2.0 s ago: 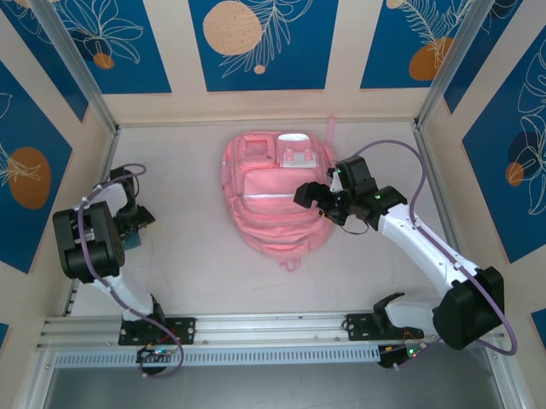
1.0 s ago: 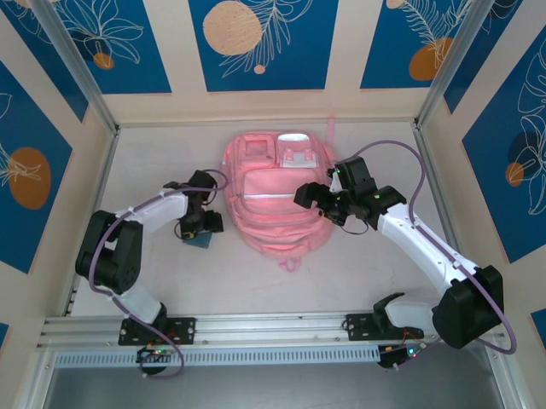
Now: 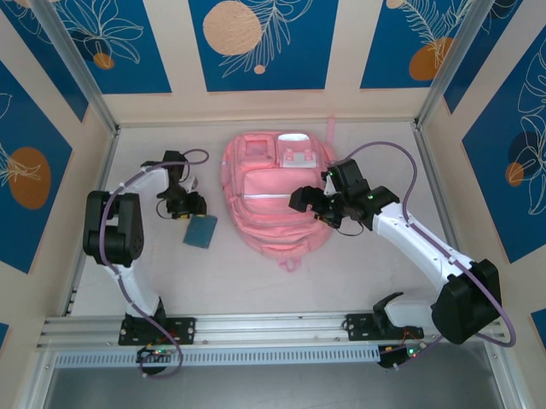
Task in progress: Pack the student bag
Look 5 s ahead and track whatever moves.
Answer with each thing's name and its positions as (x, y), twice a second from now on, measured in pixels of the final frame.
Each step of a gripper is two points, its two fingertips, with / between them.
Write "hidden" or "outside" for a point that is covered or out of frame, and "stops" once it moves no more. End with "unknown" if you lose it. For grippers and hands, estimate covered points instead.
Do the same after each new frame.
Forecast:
teal wallet: (200, 231) (203, 233) (203, 244) (203, 254) (203, 260) (203, 266) (203, 268) (204, 265) (244, 233) (298, 210) (341, 192)
robot's left gripper: (190, 218)/(203, 216) (192, 222)/(204, 220) (192, 222)/(204, 220) (194, 246)/(204, 243) (189, 250)/(207, 243) (189, 267)/(198, 263) (193, 266)/(197, 264) (187, 265)/(196, 260) (188, 223)/(206, 214) (247, 188)/(271, 196) (272, 195)/(285, 213)
robot's right gripper: (293, 205)/(315, 215) (293, 205)/(315, 215) (293, 205)/(316, 215) (285, 212)/(307, 220) (234, 262)/(257, 264) (212, 266)/(227, 268) (208, 270)/(220, 271) (215, 268)/(216, 268) (252, 242)/(252, 242) (332, 202)/(332, 202) (345, 202)/(345, 202)

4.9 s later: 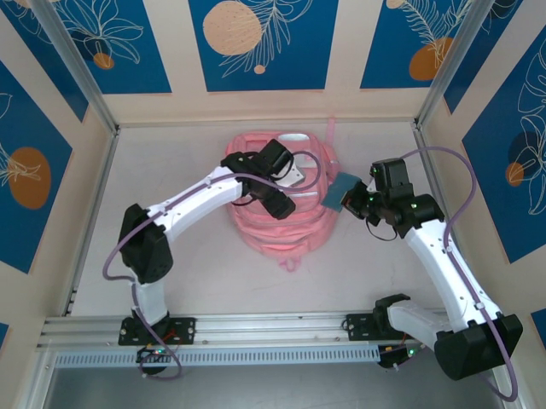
teal wallet: (341, 192) (339, 193) (339, 194) (340, 196) (322, 198) (311, 196) (297, 183) (287, 184) hidden hidden hidden
pink backpack: (281, 192) (281, 192) (281, 192) (282, 192) (285, 189) (288, 187) (287, 186) (286, 183) stops
robot's left gripper: (272, 192)/(286, 210) (273, 196)/(284, 217) (273, 193)/(282, 212) (278, 188)/(282, 197) (287, 176)/(289, 179) (298, 169)/(300, 171) (298, 170)/(301, 172) (277, 162)/(294, 169) (231, 178)/(250, 184) (245, 186)/(255, 196) (250, 190)/(255, 197)
robot's right gripper: (345, 201)/(345, 202) (344, 202)/(344, 202) (345, 203)/(345, 203) (345, 205)/(345, 205) (328, 206)/(328, 206) (316, 207)/(316, 207) (300, 191)/(300, 191) (291, 183)/(294, 192) (313, 203)/(322, 215) (313, 193)/(326, 204) (311, 199)/(325, 210)

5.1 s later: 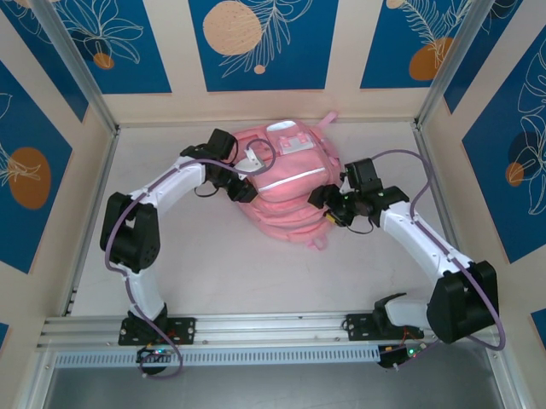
pink backpack: (285, 181) (284, 180) (276, 184) (274, 186) (275, 186) (274, 185) (274, 184) (276, 184) (276, 185) (262, 187) (249, 190)
robot's left gripper: (251, 191)/(255, 196) (252, 198)/(252, 198) (253, 211)/(253, 211) (268, 216)/(271, 218) (237, 202)/(253, 206) (221, 205)/(239, 200) (242, 205)/(252, 198) (251, 198)/(252, 197) (240, 197)/(240, 197) (198, 197)/(204, 193) (191, 216)/(204, 203)
robot's right gripper: (311, 202)/(324, 213) (306, 210)/(320, 220) (294, 224)/(298, 226) (289, 225)/(292, 227) (281, 218)/(294, 219) (263, 219)/(273, 217) (273, 217)/(273, 217) (277, 216)/(277, 216) (314, 202)/(314, 202) (279, 207)/(279, 207) (249, 215)/(249, 215)

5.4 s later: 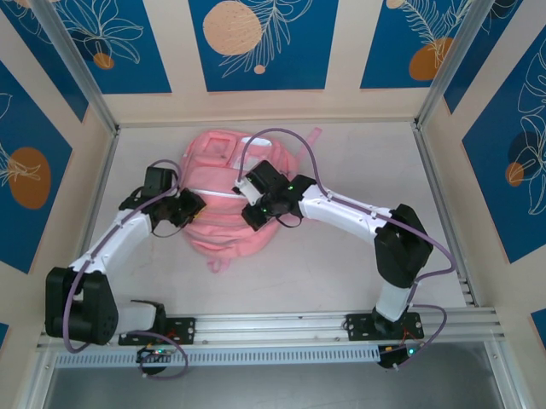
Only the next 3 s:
pink backpack: (239, 192) (244, 188) (252, 183) (259, 179) stops
robot's left gripper: (201, 210)/(203, 207) (209, 205)/(209, 205) (222, 196)/(232, 190) (145, 191)/(176, 176) (131, 227)/(162, 217) (151, 208)/(182, 207) (158, 198)/(188, 198)
robot's right gripper: (248, 216)/(248, 216) (271, 200)/(271, 200) (294, 183)/(309, 181) (349, 156)/(382, 160) (363, 194)/(393, 200) (350, 190)/(379, 191) (348, 189)/(376, 189)

